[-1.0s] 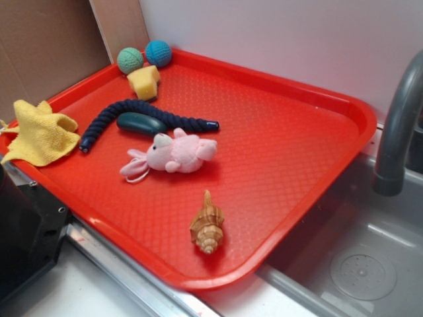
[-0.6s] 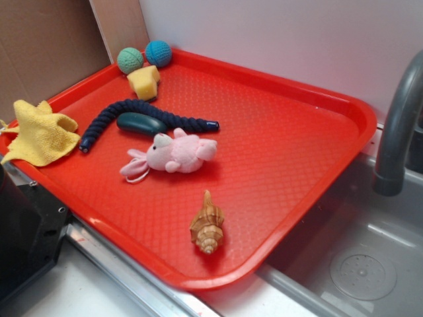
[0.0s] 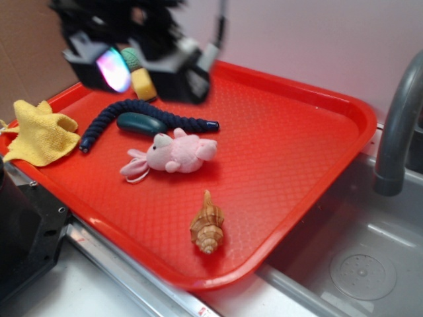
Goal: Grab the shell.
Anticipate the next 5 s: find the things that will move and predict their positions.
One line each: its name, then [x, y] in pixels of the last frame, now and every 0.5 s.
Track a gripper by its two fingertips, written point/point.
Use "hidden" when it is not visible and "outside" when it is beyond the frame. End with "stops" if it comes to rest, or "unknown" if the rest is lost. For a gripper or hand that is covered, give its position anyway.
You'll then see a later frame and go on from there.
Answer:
robot's right gripper: [126, 98]/[186, 105] [166, 174]/[229, 193] [167, 172]/[230, 190] [182, 196]/[245, 212] [166, 224]/[229, 235] [150, 248]/[210, 259] [142, 256]/[201, 273] [128, 240]/[186, 253] [158, 220]/[214, 232] [198, 212]/[255, 224] [182, 234]/[237, 247]

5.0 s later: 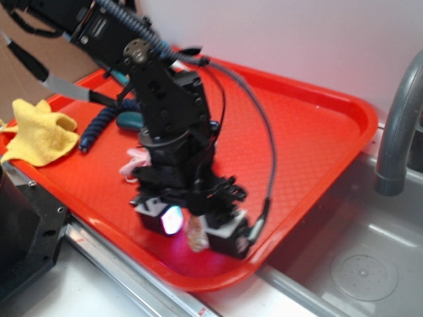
brown spiral seashell: [201, 227] [199, 228] [168, 240] [184, 230] [184, 231] [184, 231] [184, 231] [184, 231] [184, 231] [185, 231] [191, 231]
robot's right gripper: [182, 234]/[237, 247] [216, 224]/[259, 235] [178, 225]/[197, 234] [120, 105]/[132, 109] [186, 124]/[217, 138] [201, 167]/[242, 192] [177, 197]/[216, 235] [168, 197]/[207, 237] [122, 216]/[152, 257] [135, 224]/[159, 266] [171, 231]/[199, 272]

